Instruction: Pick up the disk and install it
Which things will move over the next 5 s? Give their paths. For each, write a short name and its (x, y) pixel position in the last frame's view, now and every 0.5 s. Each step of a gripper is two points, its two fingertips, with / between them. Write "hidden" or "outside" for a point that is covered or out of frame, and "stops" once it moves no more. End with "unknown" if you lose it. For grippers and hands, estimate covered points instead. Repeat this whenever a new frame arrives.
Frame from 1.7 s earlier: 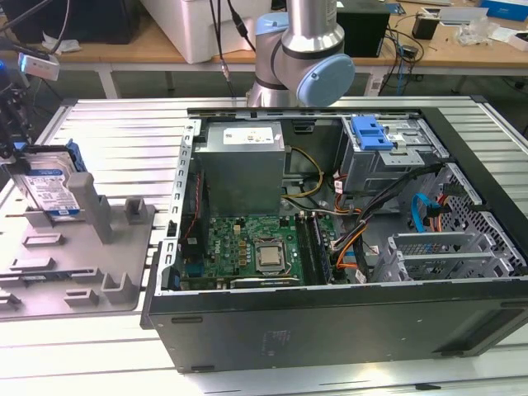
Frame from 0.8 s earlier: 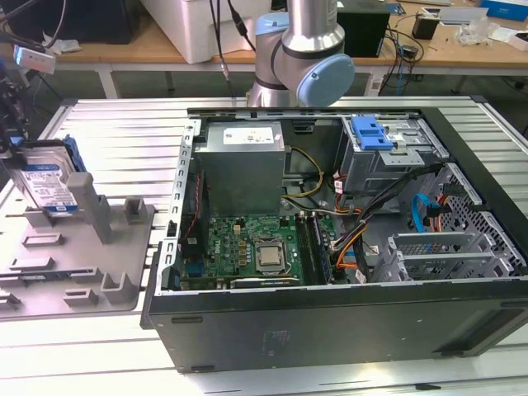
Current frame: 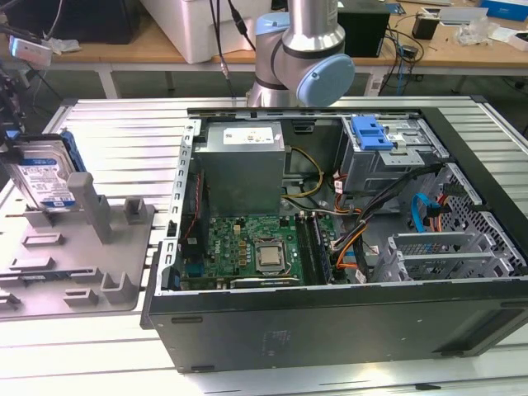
hard disk in blue caddy: (48, 172) (45, 168) (42, 163) (38, 157) (35, 151) (31, 144) (27, 138) (23, 131) (18, 122) (12, 110) (6, 98)
gripper: (19, 154)/(11, 164) (17, 150)/(8, 160) (12, 143)/(3, 153) (8, 137)/outside (4, 131)/outside (1, 125)/outside outside outside outside outside outside

